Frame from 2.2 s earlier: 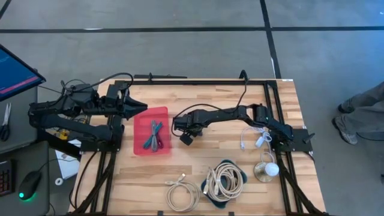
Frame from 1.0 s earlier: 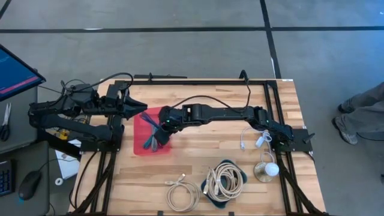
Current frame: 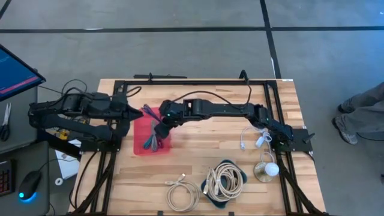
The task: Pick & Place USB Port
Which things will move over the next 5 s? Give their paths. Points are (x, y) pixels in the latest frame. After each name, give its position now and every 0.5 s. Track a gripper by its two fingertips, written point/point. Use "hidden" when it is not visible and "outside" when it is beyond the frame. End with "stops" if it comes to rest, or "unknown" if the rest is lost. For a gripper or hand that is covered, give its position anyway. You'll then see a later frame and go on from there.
purple bundled cable: (152, 115) (151, 116) (150, 117) (151, 119) (153, 121) (157, 123) (161, 125) (163, 126) stops
robot's left gripper: (143, 114)/(144, 115) (139, 109)/(141, 114) (142, 109)/(146, 117) (143, 109)/(146, 117) (143, 109)/(146, 117) (143, 109)/(146, 117) (143, 110)/(146, 118) (144, 113)/(147, 121) (144, 113)/(147, 121) (148, 112)/(151, 120) (148, 111)/(151, 119)
robot's right gripper: (160, 125)/(160, 125) (164, 125)/(164, 125) (159, 125)/(159, 125) (163, 127)/(163, 127) (161, 131)/(161, 131) (156, 125)/(157, 123) (154, 124)/(158, 119) (163, 140)/(164, 135) (171, 123)/(172, 120) (178, 124)/(178, 122) (188, 114)/(188, 113)

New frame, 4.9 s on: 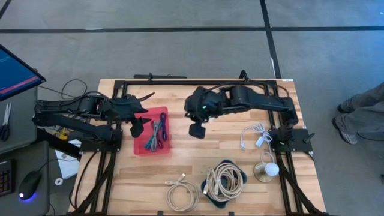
robot's left gripper: (148, 111)/(151, 119) (148, 111)/(151, 119) (156, 112)/(158, 120) (173, 139)/(171, 147) (186, 144)/(184, 152) (183, 159)/(181, 165) (186, 173)/(185, 178) (177, 172)/(178, 175) (177, 185)/(178, 187) (180, 179)/(181, 181) (180, 178)/(181, 182)
robot's right gripper: (185, 117)/(185, 117) (193, 116)/(193, 116) (213, 118)/(213, 118) (226, 110)/(226, 110) (233, 115)/(233, 114) (235, 118)/(235, 117) (235, 117)/(235, 117) (236, 119)/(236, 118) stops

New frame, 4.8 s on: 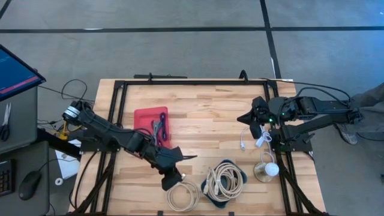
beige coiled USB cable: (182, 194) (182, 194) (184, 192) (185, 189) (187, 186) (185, 185) (185, 185) (185, 186) (187, 186) (187, 171) (187, 155)
robot's left gripper: (181, 178)/(181, 181) (180, 179)/(182, 185) (178, 185)/(181, 190) (181, 179)/(184, 184) (183, 173)/(186, 178) (182, 169)/(186, 174) (174, 170)/(178, 175) (178, 171)/(181, 176) (180, 173)/(182, 177) (177, 174)/(177, 175) (179, 158)/(180, 159)

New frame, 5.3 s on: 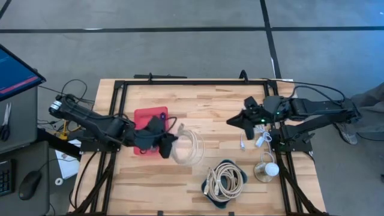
beige coiled USB cable: (187, 146) (188, 138) (188, 138) (187, 137) (193, 133) (214, 130) (232, 163) (231, 184) (225, 194) (220, 191) (222, 189)
robot's left gripper: (177, 138)/(178, 139) (177, 129)/(178, 130) (177, 129)/(178, 129) (177, 128)/(178, 129) stops
robot's right gripper: (229, 123)/(229, 123) (205, 138)/(205, 134) (203, 139)/(202, 135) (200, 138)/(200, 138) (202, 133)/(202, 133) (226, 129)/(226, 129) (247, 158)/(247, 158) (245, 182)/(245, 182) (238, 192)/(238, 192) (233, 190)/(233, 190) (235, 174)/(235, 174)

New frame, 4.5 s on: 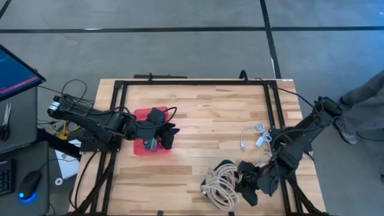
robot's left gripper: (176, 125)/(179, 130) (176, 125)/(179, 130) (175, 125)/(179, 130) (177, 125)/(180, 130) (173, 127)/(173, 130) (157, 120)/(157, 120) (150, 104)/(150, 105) (145, 103)/(145, 103) (133, 101)/(133, 101) (131, 108)/(131, 108) (129, 112)/(129, 112)
robot's right gripper: (233, 190)/(233, 190) (235, 174)/(235, 174) (238, 174)/(239, 171) (239, 156)/(238, 153) (249, 142)/(247, 139) (255, 131)/(255, 131) (265, 115)/(265, 115) (266, 111)/(266, 111) (266, 110)/(266, 110) stops

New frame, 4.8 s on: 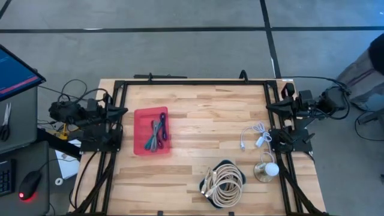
robot's left gripper: (129, 110)/(129, 110) (131, 114)/(131, 114) (131, 114)/(131, 114) (130, 113)/(130, 113) (141, 122)/(141, 122) (149, 131)/(149, 132) stops
robot's right gripper: (267, 108)/(267, 108) (268, 107)/(268, 107) (272, 106)/(272, 106) (268, 112)/(268, 112) (257, 122)/(257, 122) (248, 135)/(248, 135) (246, 140)/(246, 140) stops

